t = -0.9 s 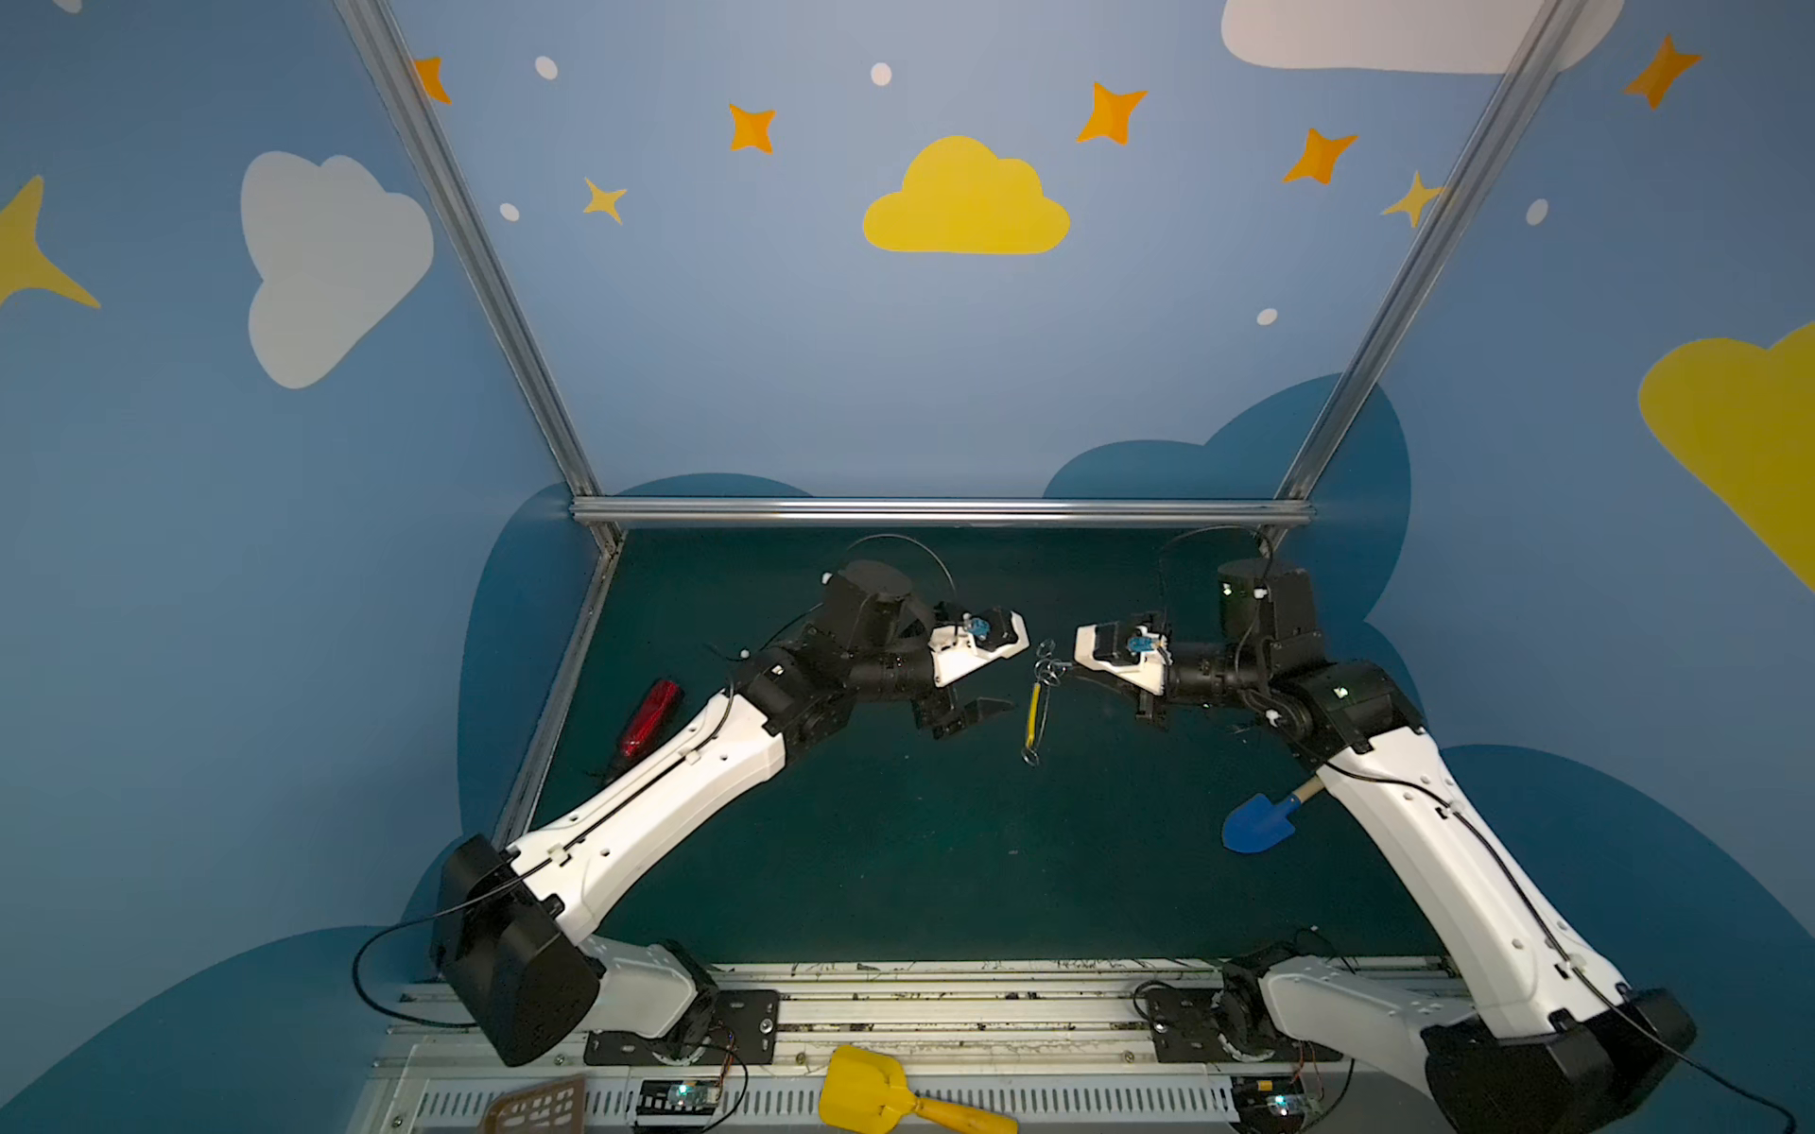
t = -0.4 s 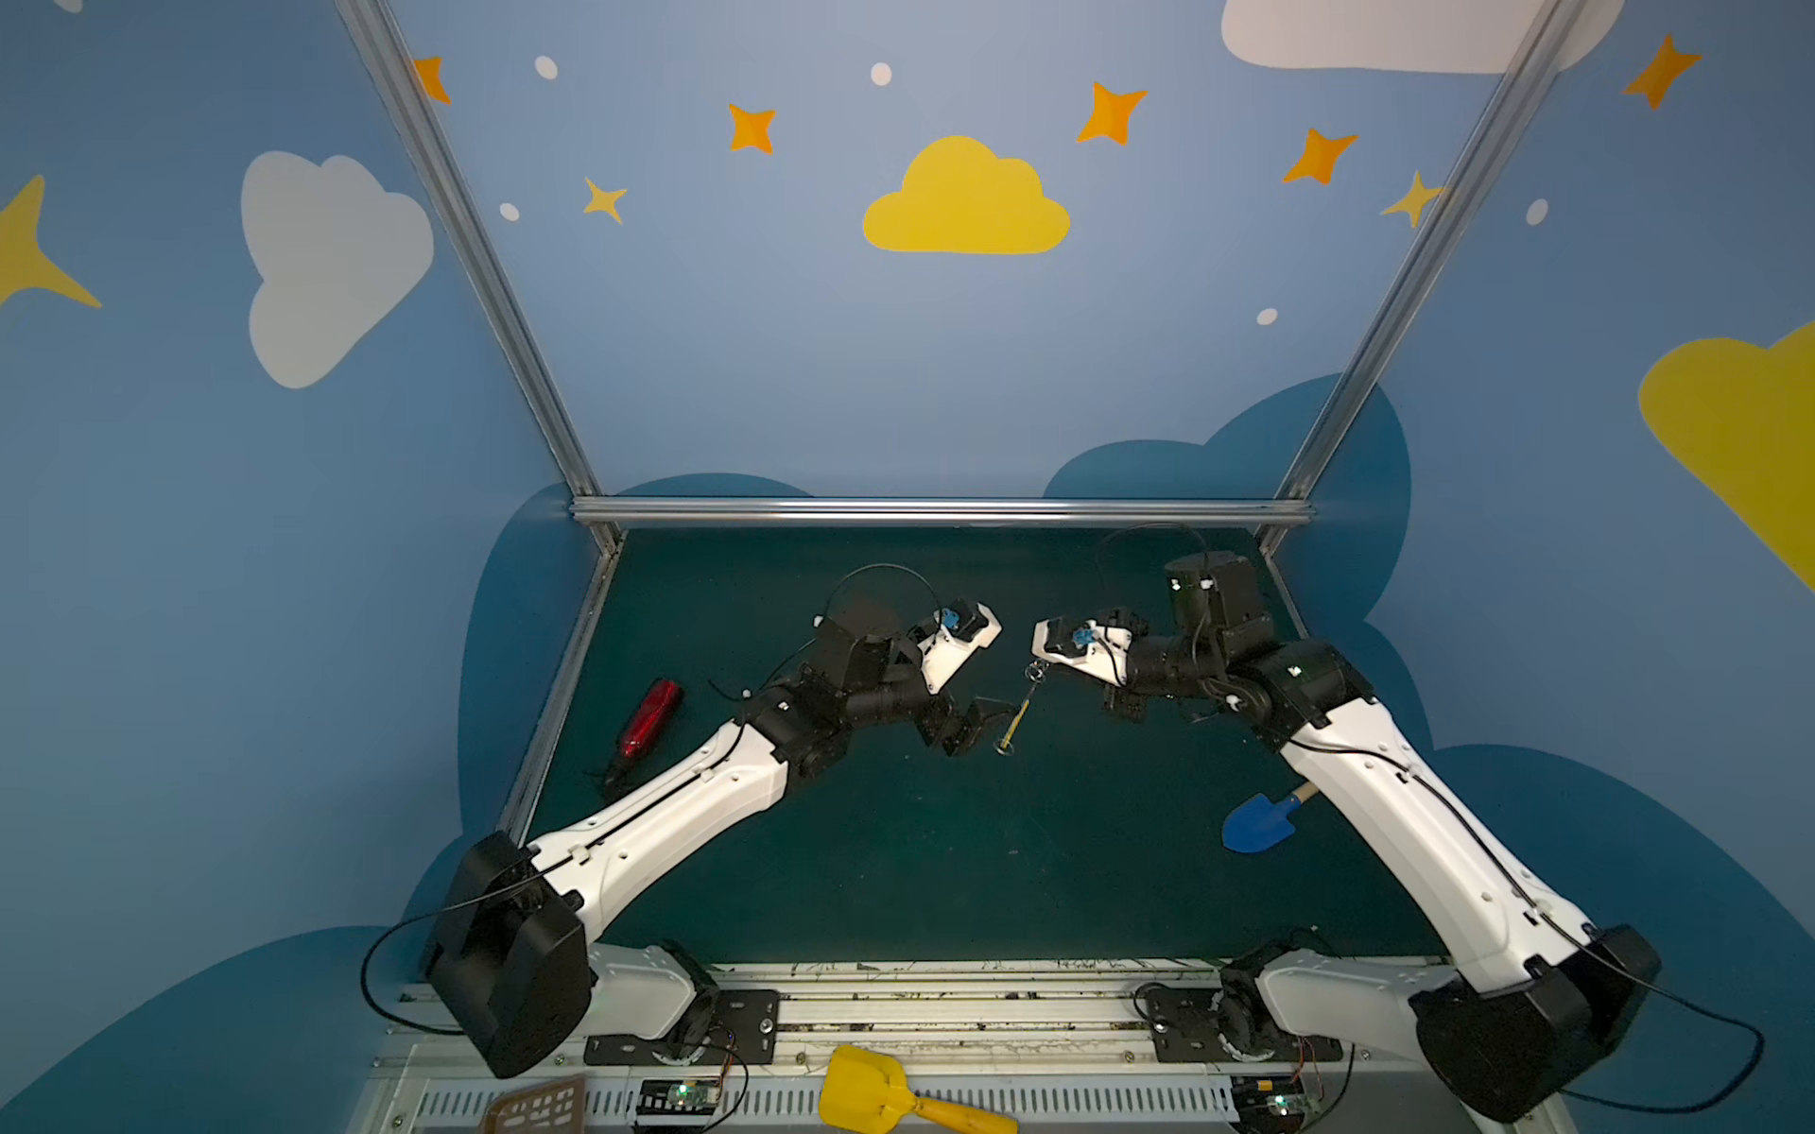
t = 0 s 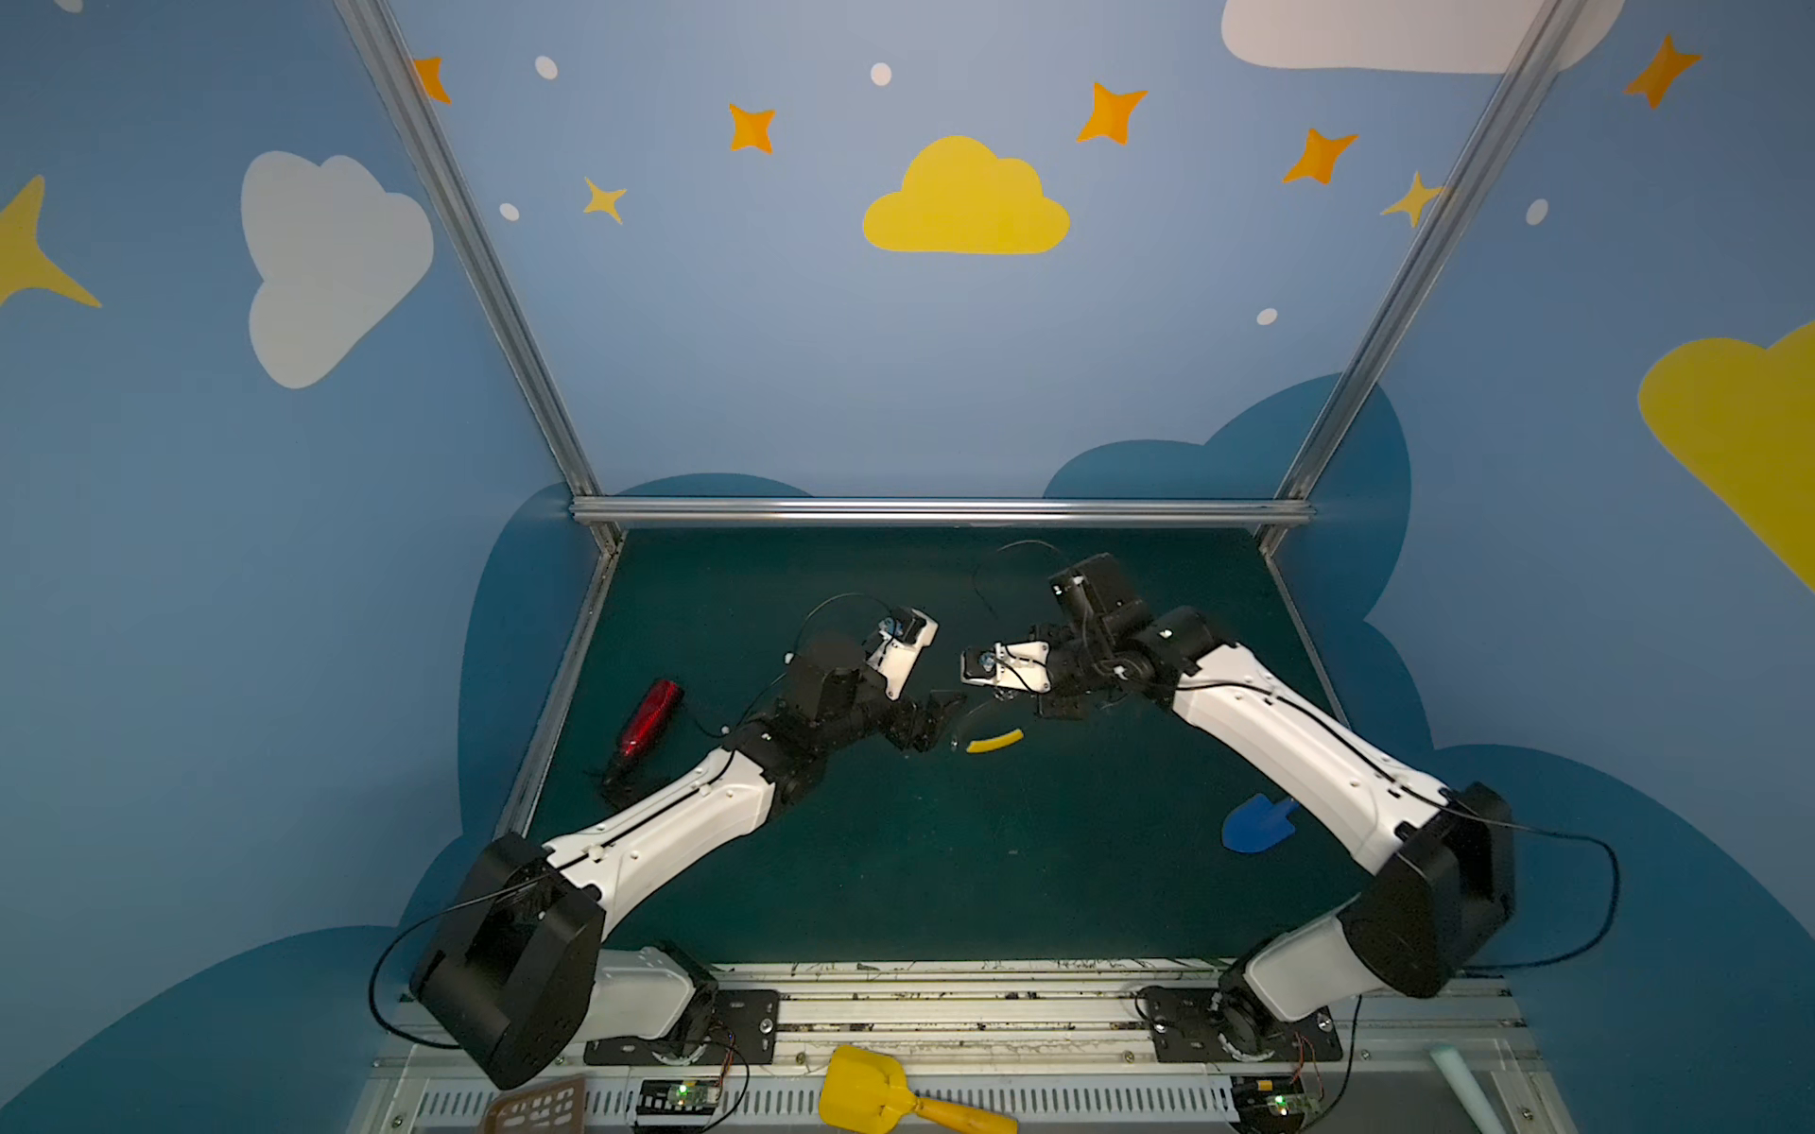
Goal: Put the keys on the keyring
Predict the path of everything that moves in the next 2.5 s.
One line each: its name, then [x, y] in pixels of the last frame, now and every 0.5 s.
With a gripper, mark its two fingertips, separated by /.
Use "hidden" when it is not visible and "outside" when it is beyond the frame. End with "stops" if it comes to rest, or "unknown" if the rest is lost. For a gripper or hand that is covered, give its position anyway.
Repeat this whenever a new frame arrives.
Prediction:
large metal keyring with yellow grip: [990, 729] [902, 695] [898, 697] [910, 699] stops
left gripper: [961, 714]/[956, 703] [828, 692]/[828, 649] [824, 700]/[824, 659] [831, 700]/[831, 662] [835, 692]/[833, 659] [791, 716]/[787, 687]
right gripper: [978, 703]/[978, 692] [888, 680]/[885, 669] [902, 707]/[901, 693] [930, 717]/[930, 701] [987, 724]/[982, 700] [1100, 725]/[1090, 693]

